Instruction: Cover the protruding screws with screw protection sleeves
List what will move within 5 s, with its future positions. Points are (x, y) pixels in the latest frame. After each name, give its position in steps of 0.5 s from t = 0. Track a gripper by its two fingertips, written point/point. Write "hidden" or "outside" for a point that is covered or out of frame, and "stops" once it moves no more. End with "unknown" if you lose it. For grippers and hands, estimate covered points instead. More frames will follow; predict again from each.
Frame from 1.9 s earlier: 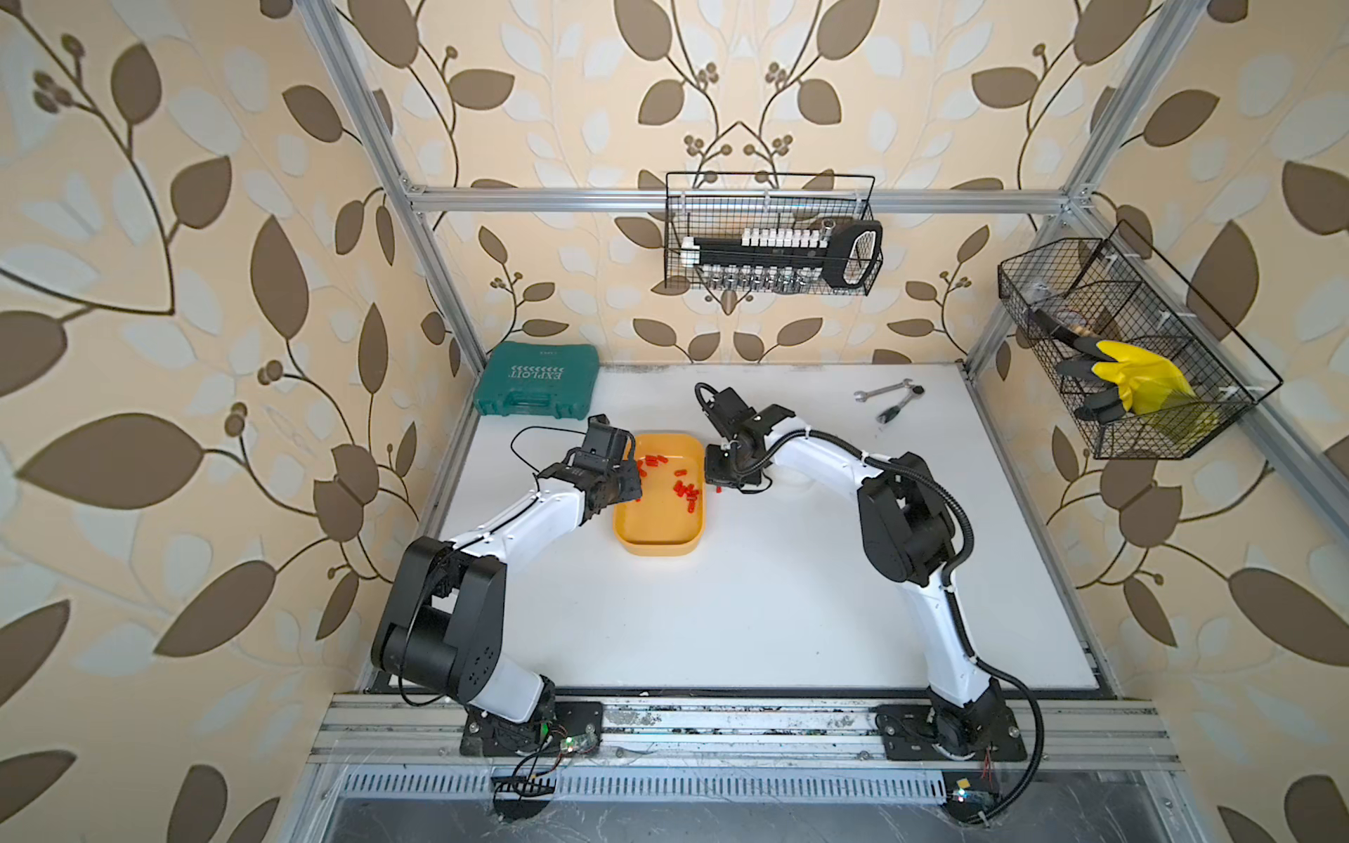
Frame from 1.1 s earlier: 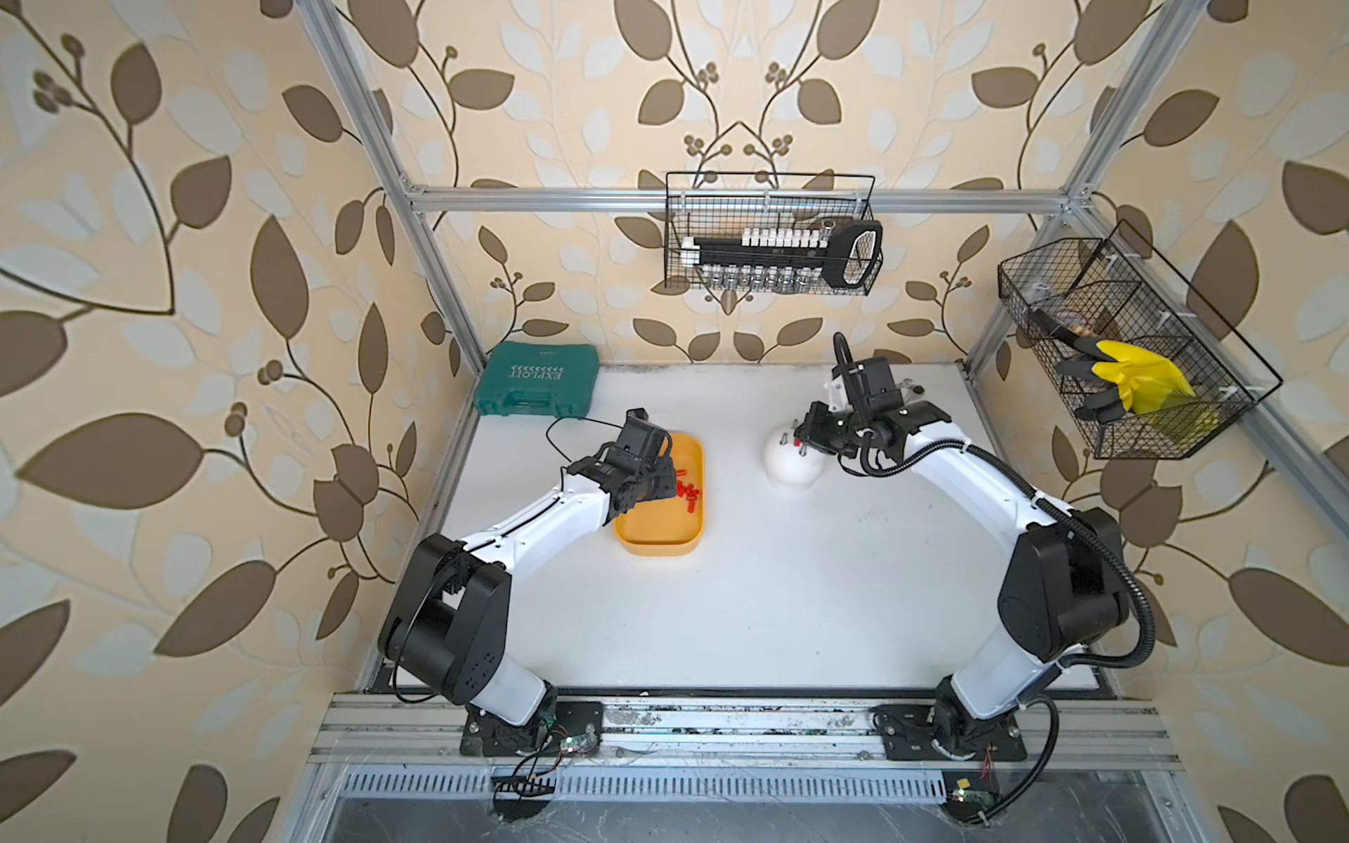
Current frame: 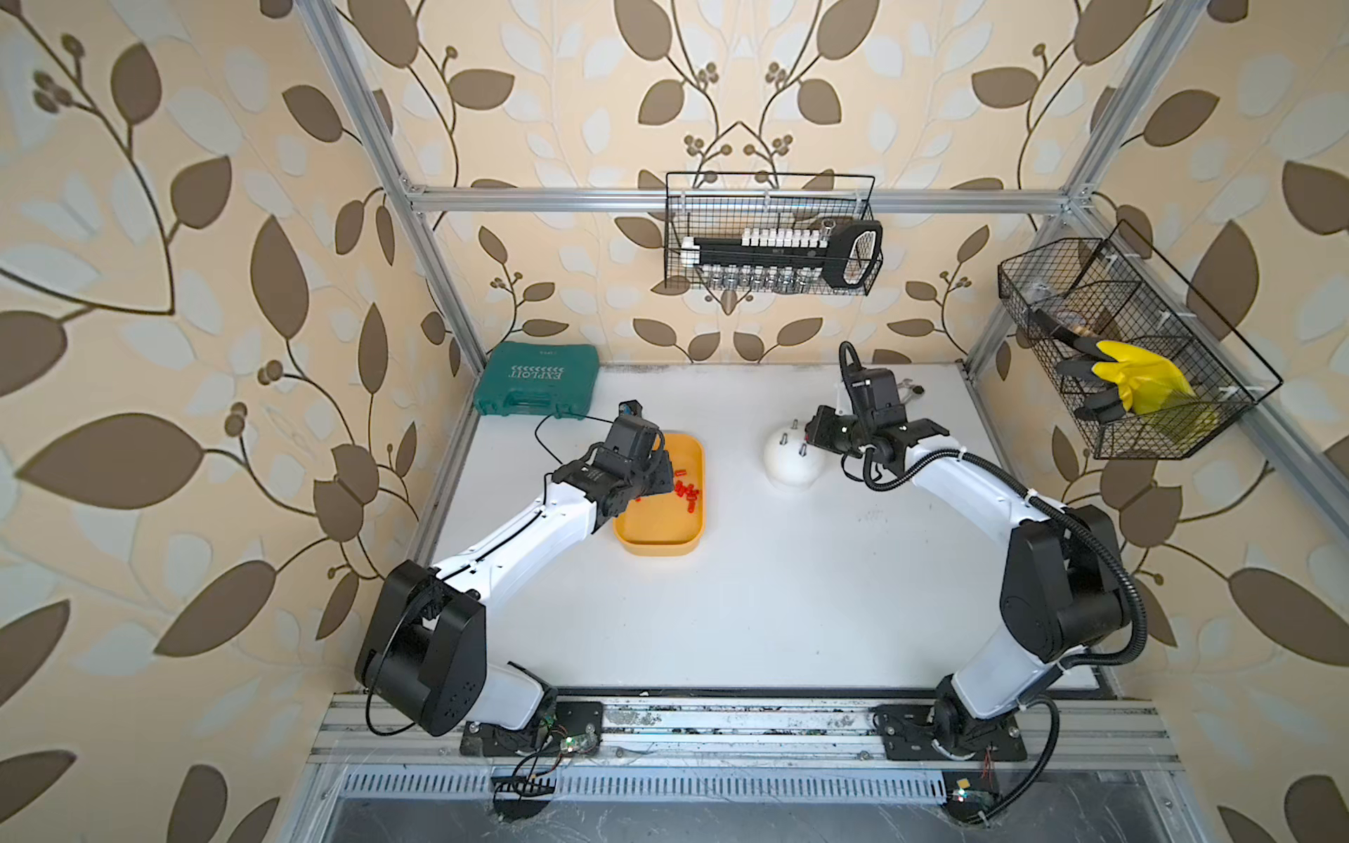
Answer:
robot's left gripper: (651, 469)/(665, 467) (650, 472)/(664, 470) (639, 478)/(662, 475) (635, 509)/(659, 512) (658, 510)/(680, 517) (661, 513)/(684, 523) (661, 513)/(684, 523) (658, 525)/(681, 535) (652, 536)/(679, 548) stops

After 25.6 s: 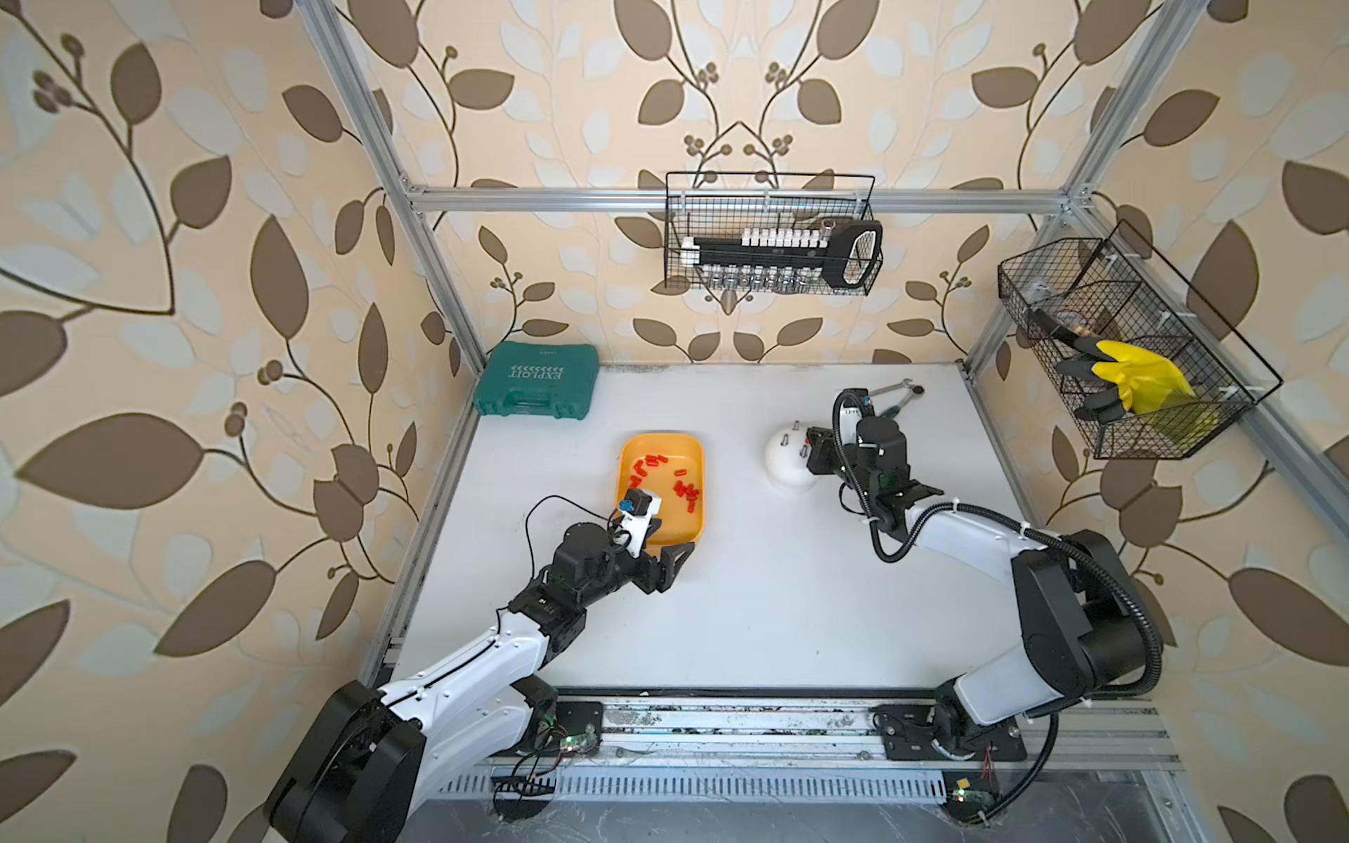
red screw protection sleeve: (807, 443) (807, 444) (807, 445) (807, 445) (807, 445) (807, 445) (806, 446) (806, 446) (799, 473) (787, 529) (776, 582)

